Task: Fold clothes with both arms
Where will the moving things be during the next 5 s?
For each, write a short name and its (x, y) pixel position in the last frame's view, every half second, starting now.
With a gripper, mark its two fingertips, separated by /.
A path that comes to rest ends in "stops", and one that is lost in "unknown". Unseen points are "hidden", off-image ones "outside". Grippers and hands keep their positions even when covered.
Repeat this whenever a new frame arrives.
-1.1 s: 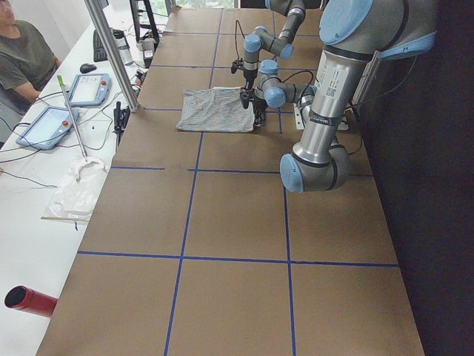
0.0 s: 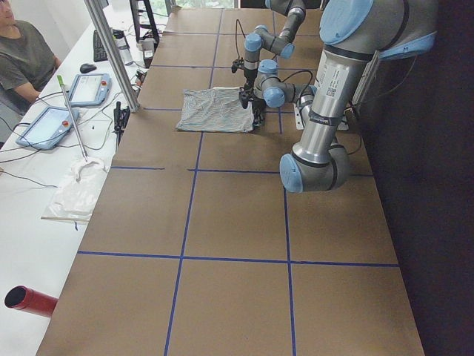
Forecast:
grey striped shirt: (217, 110) (217, 110) (217, 110) (217, 110) (217, 110) (225, 107) (225, 107) (219, 107) (217, 107) (211, 105) (202, 103)
robot's left gripper: (255, 124)/(255, 124) (255, 124)/(255, 124) (255, 124)/(255, 124) (254, 124)/(254, 124) (256, 119)/(256, 119) (267, 117)/(267, 117) (268, 113)/(268, 113) (246, 107)/(246, 107) (233, 109)/(233, 109) (203, 112)/(203, 112) (183, 131)/(181, 124)
robot's right gripper: (248, 99)/(252, 89) (248, 99)/(252, 90) (250, 97)/(251, 95) (250, 96)/(250, 96) (251, 95)/(251, 94) (261, 91)/(262, 91) (257, 89)/(257, 89) (239, 88)/(239, 87) (226, 87)/(227, 87) (206, 86)/(207, 86) (190, 82)/(193, 78)

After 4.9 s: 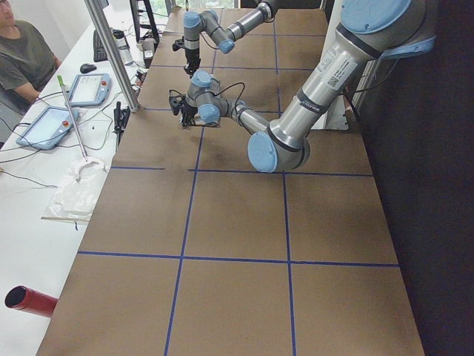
robot's left gripper: (184, 128)/(183, 125) (186, 131)/(182, 117) (193, 136)/(191, 119) (187, 170)/(191, 152) (172, 226)/(186, 206) (185, 268)/(200, 244) (191, 279)/(204, 253) (206, 266)/(215, 239) (208, 265)/(216, 238) stops
robot's right gripper: (192, 81)/(194, 80) (187, 81)/(193, 74) (190, 71)/(196, 63) (208, 39)/(210, 32) (229, 15)/(227, 10) (239, 2)/outside (241, 2)/outside (241, 2)/outside (241, 2)/outside stops

